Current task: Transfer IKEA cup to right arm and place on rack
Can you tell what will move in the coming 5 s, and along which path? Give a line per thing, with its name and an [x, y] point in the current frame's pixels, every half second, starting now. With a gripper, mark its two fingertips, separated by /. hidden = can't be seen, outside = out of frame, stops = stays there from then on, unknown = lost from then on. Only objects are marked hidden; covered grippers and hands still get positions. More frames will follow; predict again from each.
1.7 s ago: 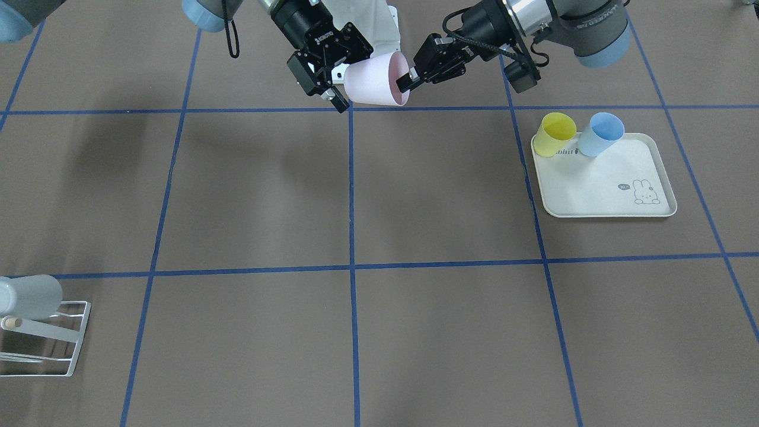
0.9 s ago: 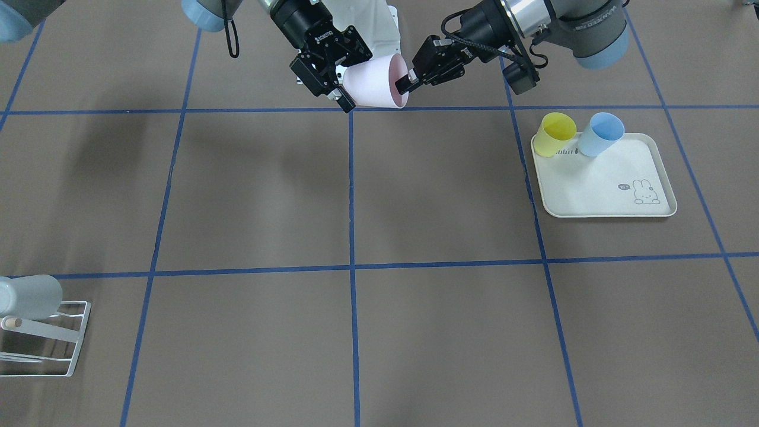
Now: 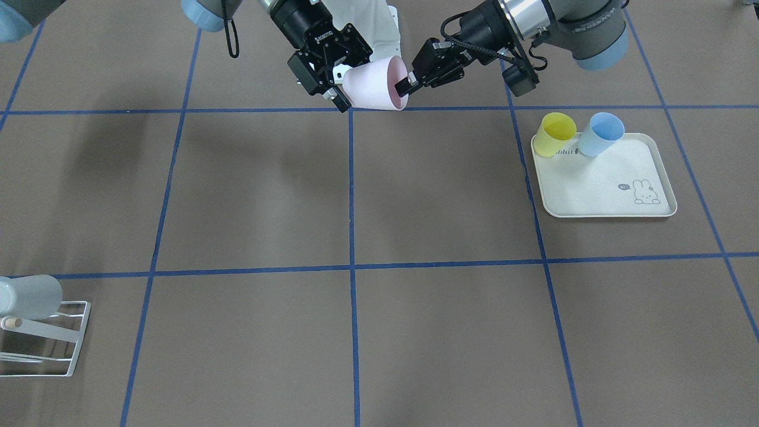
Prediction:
pink cup: [376, 84] [377, 86] [377, 88] [378, 88] [376, 90] [349, 122] [313, 163] [220, 222] hidden hidden hidden
robot's left gripper: [400, 92]/[399, 92] [400, 95]/[400, 94] [400, 96]/[400, 96] [400, 95]/[399, 95] [416, 100]/[400, 87] [483, 114]/[458, 92] [516, 128]/[489, 104] [526, 135]/[497, 109] stops
robot's right gripper: [376, 88]/[349, 109] [376, 88]/[349, 109] [376, 91]/[352, 109] [376, 93]/[355, 109] [373, 96]/[352, 112] [367, 102]/[345, 118] [326, 148]/[299, 161] [225, 214]/[193, 225] [82, 271]/[54, 292] outside outside

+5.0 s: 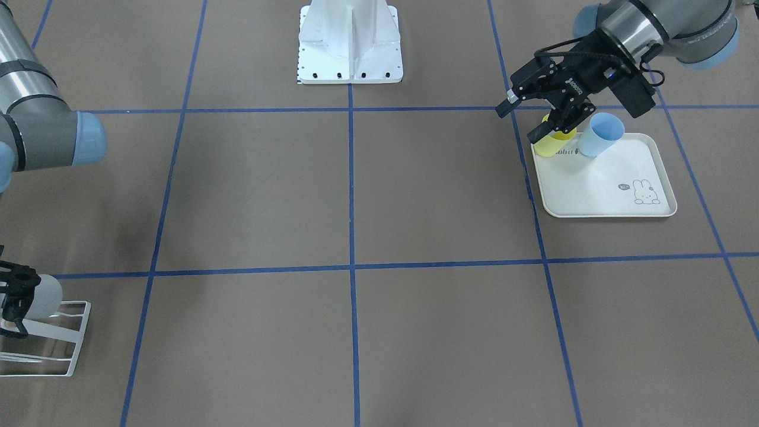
pink cup: hidden hidden hidden hidden hidden [1, 351] [1, 351] [2, 349] [4, 347] [16, 343] [24, 341]

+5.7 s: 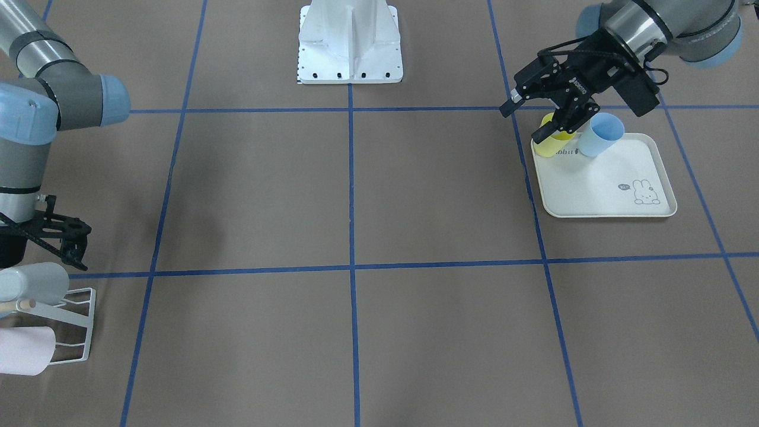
blue cup: [601, 134] [601, 134] [601, 134] [601, 134] [601, 134] [599, 134] [597, 134] [600, 135] [608, 136] [574, 113] [526, 81]
robot's left gripper: [534, 139]/[505, 113] [600, 148]/[564, 123] [685, 154]/[638, 138] [653, 147]/[612, 132] [635, 141]/[597, 127] [640, 138]/[605, 124] [627, 142]/[607, 133] [611, 139]/[610, 138] [627, 141]/[626, 141] [614, 145]/[613, 145] [550, 100]/[549, 99]
robot's right gripper: outside [40, 255]/outside [153, 205]/[93, 229] [216, 174]/[157, 194] [227, 170]/[169, 189] [225, 171]/[167, 190] [225, 171]/[167, 190] [226, 172]/[169, 192] [231, 172]/[175, 191] [252, 179]/[198, 201] [293, 179]/[247, 208]

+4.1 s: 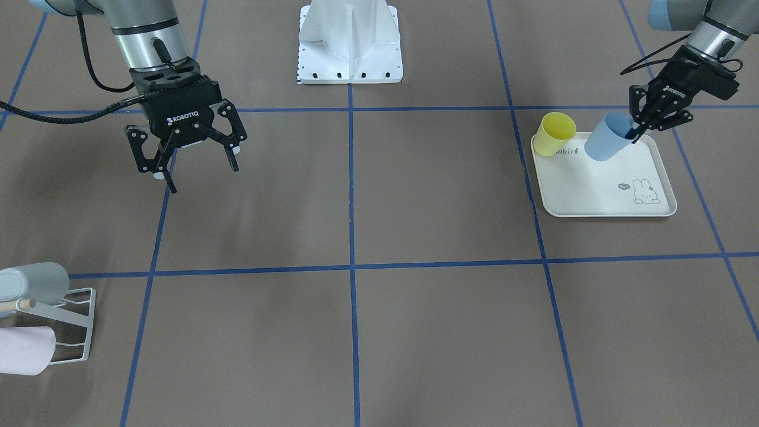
blue cup: [610, 136] [562, 105] [514, 74] [469, 77] [424, 80] [385, 83] [381, 81] [376, 84] [372, 91] stops
robot's left gripper: [629, 142]/[628, 141] [598, 141]/[597, 141] [531, 83]/[530, 82] [443, 62]/[443, 62] [413, 80]/[412, 80] [405, 85]/[404, 85] [399, 83]/[398, 83] [398, 86]/[397, 85] [393, 94]/[393, 93] [389, 97]/[388, 97] [388, 97]/[387, 96]
robot's right gripper: [233, 171]/[178, 191] [265, 182]/[213, 207] [300, 175]/[254, 205] [324, 159]/[282, 187] [348, 134]/[310, 159] [364, 107]/[332, 131] [368, 98]/[337, 122] [368, 98]/[339, 120] [369, 96]/[341, 118] [371, 95]/[343, 116] [373, 90]/[348, 110]

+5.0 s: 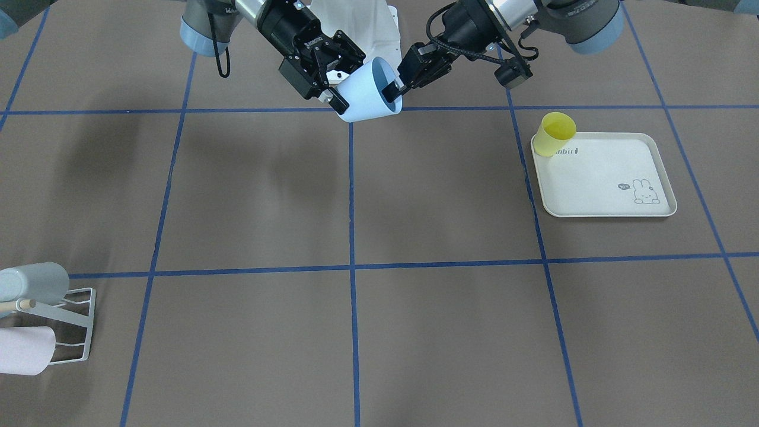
blue cup: [369, 90] [368, 89] [367, 88] [355, 93] [278, 120] [156, 161] [34, 203] hidden hidden hidden hidden
robot's left gripper: [388, 97]/[387, 96] [387, 95]/[387, 94] [394, 94]/[384, 90] [422, 99]/[396, 85] [481, 118]/[452, 102] [523, 136]/[490, 118] [534, 140]/[500, 122] stops
robot's right gripper: [373, 90]/[347, 110] [370, 95]/[347, 112] [366, 100]/[347, 115] [358, 99]/[338, 114] [315, 141]/[291, 154] [214, 197]/[184, 208] [9, 209]/outside outside outside outside outside

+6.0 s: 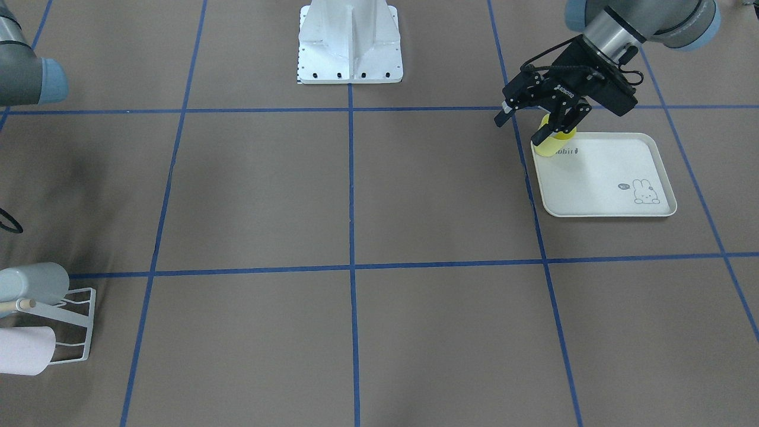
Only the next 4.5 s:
robot's left gripper: [533, 142]/[499, 124] [533, 142]/[499, 124] [533, 142]/[499, 124] [532, 142]/[499, 124] [532, 142]/[498, 124] [532, 142]/[498, 124] [534, 141]/[500, 123] [568, 134]/[532, 115] [621, 136]/[580, 122] [617, 145]/[579, 133]
robot's right gripper: outside outside outside outside outside outside outside outside [60, 230]/[10, 258] [137, 193]/[90, 224]

